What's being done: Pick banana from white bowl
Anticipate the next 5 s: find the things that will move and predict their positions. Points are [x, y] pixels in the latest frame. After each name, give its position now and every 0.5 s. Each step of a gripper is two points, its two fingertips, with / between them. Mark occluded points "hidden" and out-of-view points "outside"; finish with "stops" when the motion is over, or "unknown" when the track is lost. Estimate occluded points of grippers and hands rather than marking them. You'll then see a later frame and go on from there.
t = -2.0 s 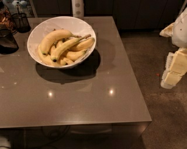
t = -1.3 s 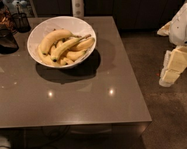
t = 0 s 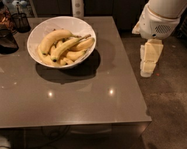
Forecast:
robot gripper: [145, 74]/[133, 32] [131, 65]/[117, 24] [115, 56]/[98, 19] [111, 54]/[94, 16] [101, 50]/[85, 13] [92, 46]/[78, 14] [86, 46]/[76, 20] [83, 47]/[74, 24] [81, 48]/[72, 28] [78, 48]/[70, 30] [77, 47]/[69, 31]

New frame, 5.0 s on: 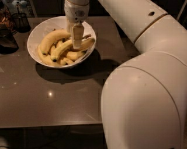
yellow banana with long stem: [67, 45] [67, 45] [67, 45] [67, 45] [67, 45] [67, 45] [67, 46] [68, 45] [68, 45] [70, 46] [72, 49]
robot gripper: [77, 47]/[69, 31] [74, 46]/[69, 35] [73, 46]/[68, 37] [73, 48]/[68, 38] [73, 49]/[67, 39] [73, 49]/[68, 40] [74, 49]/[69, 40] [74, 47]/[70, 40] [75, 47]/[71, 39] [78, 47]/[74, 39] [82, 50]/[77, 40]

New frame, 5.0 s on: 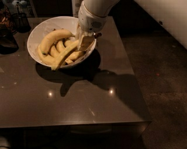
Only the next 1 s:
yellow banana with long stem: [72, 49] [72, 50] [72, 53]
robot gripper: [82, 50]/[77, 40] [82, 51]/[77, 41] [82, 54]/[78, 45]

